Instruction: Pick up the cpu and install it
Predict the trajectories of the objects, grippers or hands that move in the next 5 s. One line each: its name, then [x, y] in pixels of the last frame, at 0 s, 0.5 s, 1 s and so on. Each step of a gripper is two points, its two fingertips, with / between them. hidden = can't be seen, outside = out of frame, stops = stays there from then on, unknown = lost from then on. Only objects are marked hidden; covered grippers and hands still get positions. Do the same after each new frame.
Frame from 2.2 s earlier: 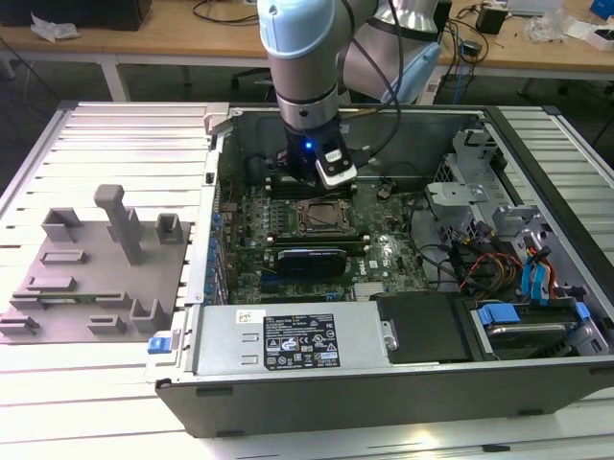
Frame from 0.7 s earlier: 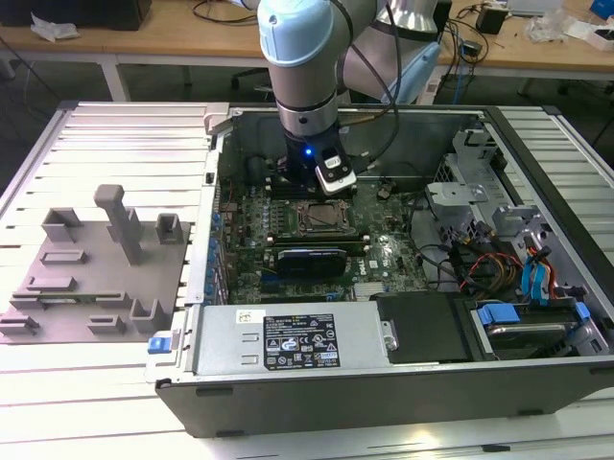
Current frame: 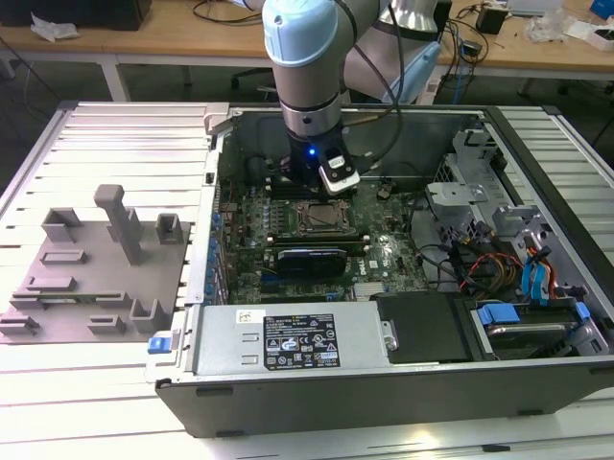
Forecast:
gripper: [324, 200]/[324, 200] [325, 197]/[324, 197] [325, 193]/[325, 193] [325, 196]/[325, 196] [325, 203]/[325, 203] [324, 208]/[324, 208] [324, 209]/[324, 209] [319, 216]/[318, 216] [322, 217]/[322, 217] [324, 217]/[324, 217] [325, 212]/[325, 212]

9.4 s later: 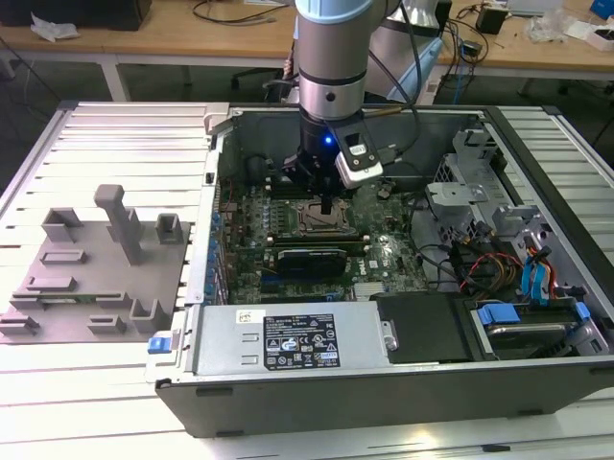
gripper: [326, 212]/[326, 212] [326, 213]/[326, 213] [327, 216]/[326, 216] [328, 222]/[327, 222] [328, 223]/[327, 223] [328, 224]/[328, 224] [328, 224]/[327, 224] [325, 224]/[324, 224] [322, 225]/[322, 225] stops

